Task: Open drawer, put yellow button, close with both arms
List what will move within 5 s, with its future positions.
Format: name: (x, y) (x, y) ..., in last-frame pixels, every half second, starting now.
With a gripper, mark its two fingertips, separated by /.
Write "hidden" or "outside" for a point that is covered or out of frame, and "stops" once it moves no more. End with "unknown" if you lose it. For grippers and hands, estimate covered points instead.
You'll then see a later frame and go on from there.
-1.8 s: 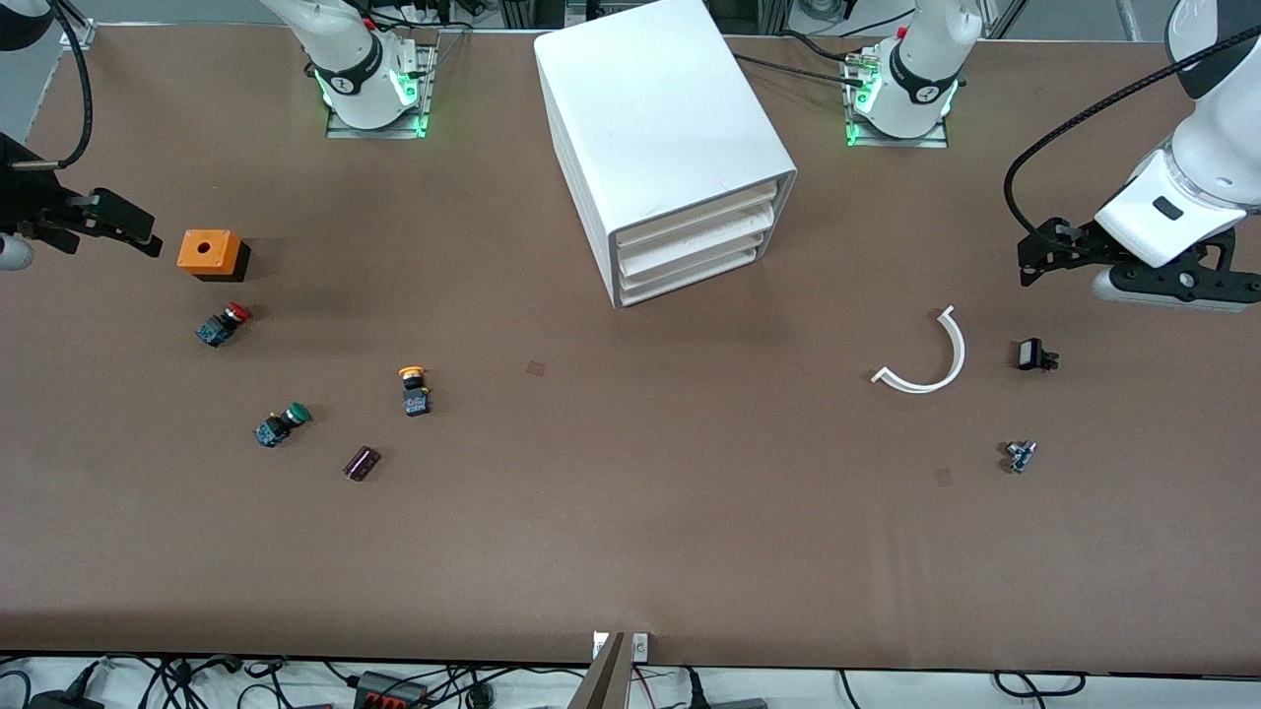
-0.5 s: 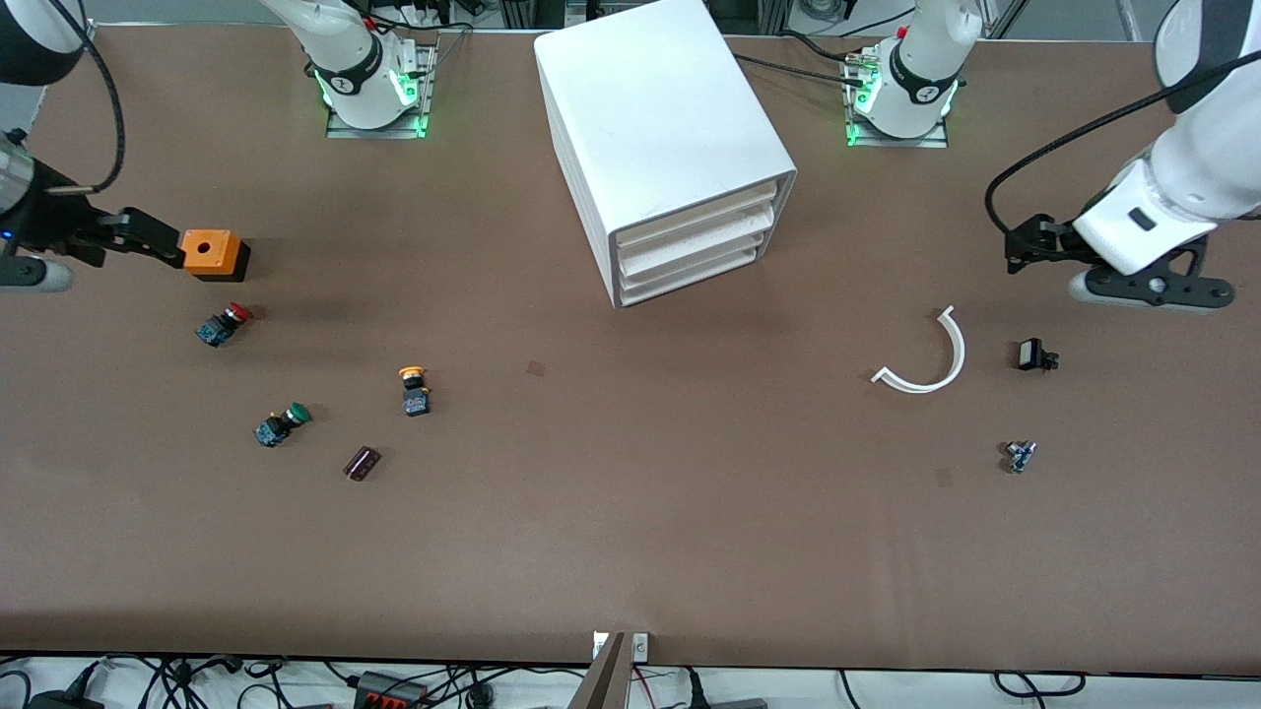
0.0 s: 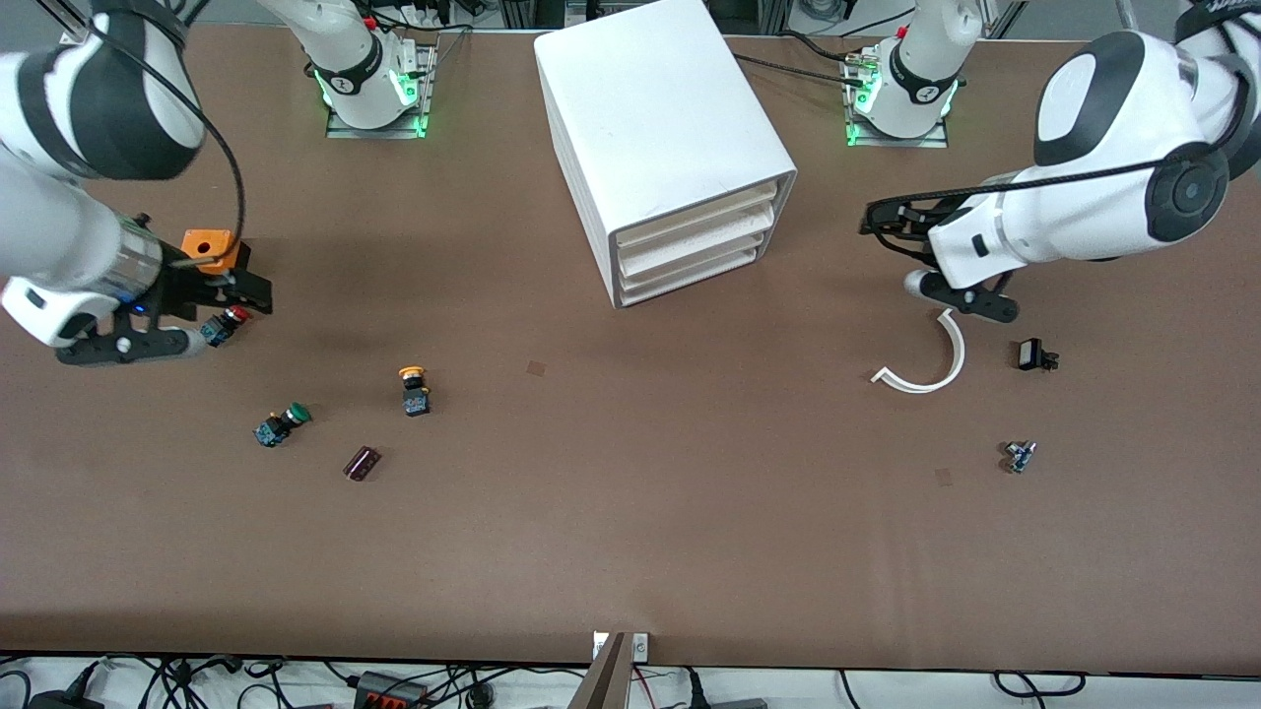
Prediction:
yellow push button: (414, 390) (414, 390) (414, 390) (414, 390) (414, 390) (414, 390) (416, 390) (407, 402) (436, 382) (509, 323) (607, 290)
white drawer: (670, 146) (670, 146) (670, 146) (670, 146) (670, 146) (675, 161) (684, 185) (698, 219) (705, 238) stops
robot's left gripper: (863, 228)/(920, 248) (742, 214)/(786, 240) (722, 224)/(749, 257) (716, 203)/(729, 231) (719, 198)/(724, 214) (719, 205)/(721, 212) (728, 246)/(730, 252) (755, 294)/(756, 300) (776, 295)/(785, 319) (837, 300)/(882, 317) (887, 336)/(949, 330)
robot's right gripper: (195, 313)/(264, 307) (269, 355)/(333, 345) (318, 385)/(377, 374) (356, 395)/(411, 382) (370, 399)/(422, 386) (386, 397)/(436, 385) (392, 392)/(432, 383) (401, 403)/(423, 398) (374, 411)/(401, 404) (493, 343)/(522, 335) (632, 270)/(662, 262)

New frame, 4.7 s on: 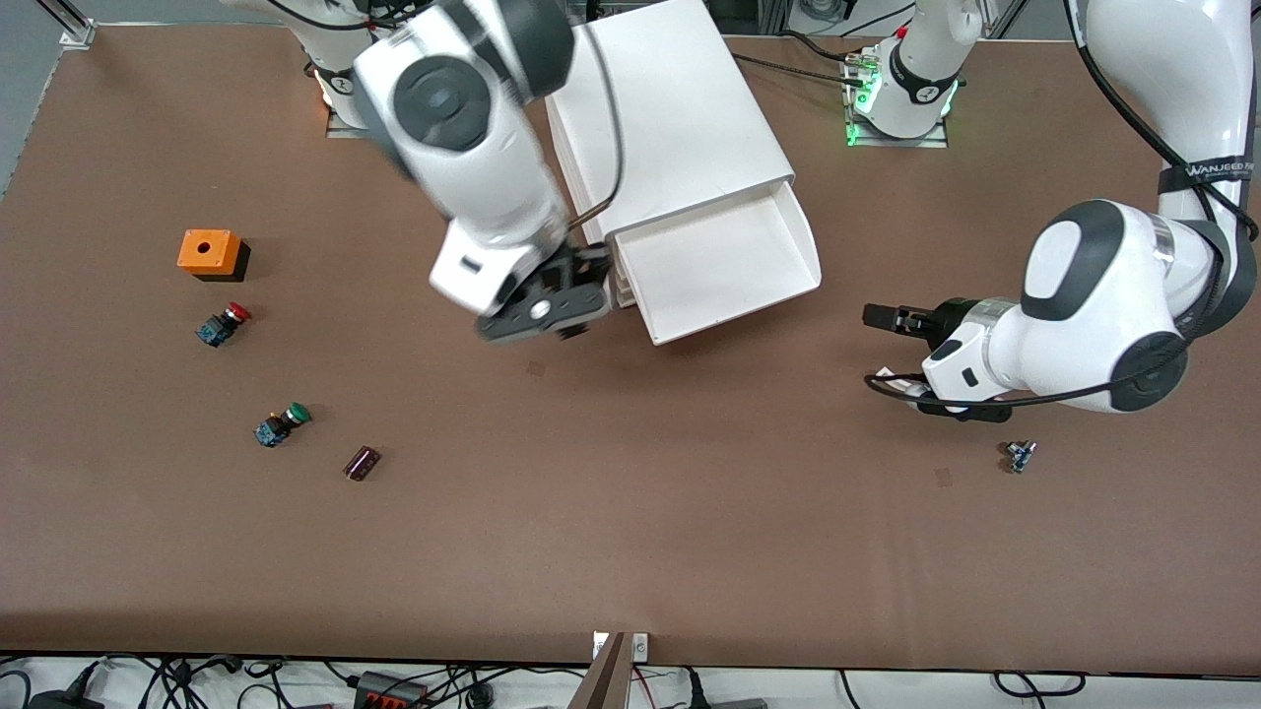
yellow push button: (569, 299) (624, 286) (678, 272) (707, 270) (707, 272) (707, 272) (707, 272) (707, 272) (701, 260) (688, 232) (674, 204)
white drawer: (705, 238) (705, 238) (705, 238) (705, 238) (705, 238) (705, 238) (705, 238) (705, 238) (699, 227) (687, 198) (675, 169)
robot's left gripper: (866, 313)/(922, 321) (910, 356)/(974, 347) (977, 372)/(1046, 358) (974, 371)/(1043, 357) (970, 369)/(1039, 356) (951, 352)/(1020, 341) (872, 330)/(936, 325) (745, 345)/(803, 334) (702, 325)/(759, 313) (684, 297)/(740, 287) (669, 268)/(725, 260)
robot's right gripper: (552, 309)/(582, 301) (653, 263)/(683, 257) (687, 259)/(714, 254) (692, 270)/(719, 266) (684, 270)/(734, 263) (608, 307)/(678, 306) (415, 381)/(488, 379) (219, 385)/(292, 389) (142, 373)/(214, 380) (49, 335)/(126, 343) (37, 292)/(117, 297)

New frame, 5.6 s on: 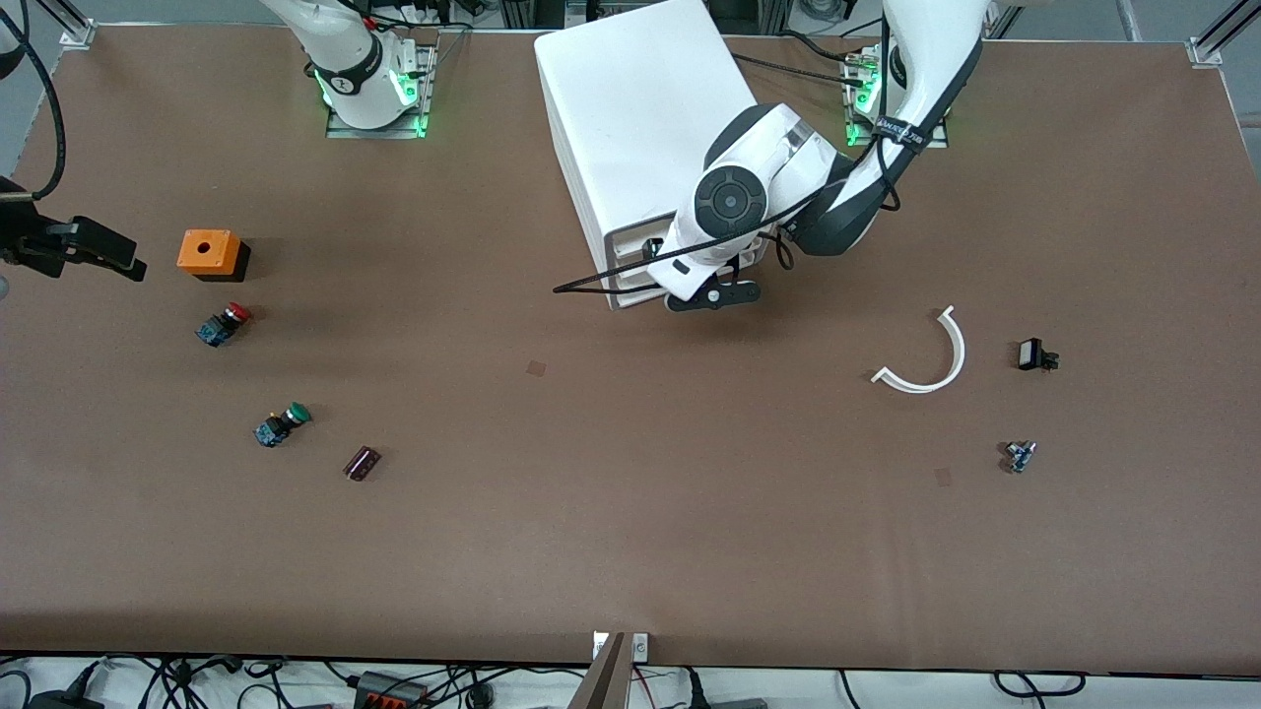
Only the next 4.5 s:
robot's left gripper: (662, 256)/(717, 248) (662, 254)/(717, 246) (713, 288)/(772, 277) (892, 346)/(961, 348) (1006, 314)/(1082, 323) (1022, 285)/(1099, 293) stops

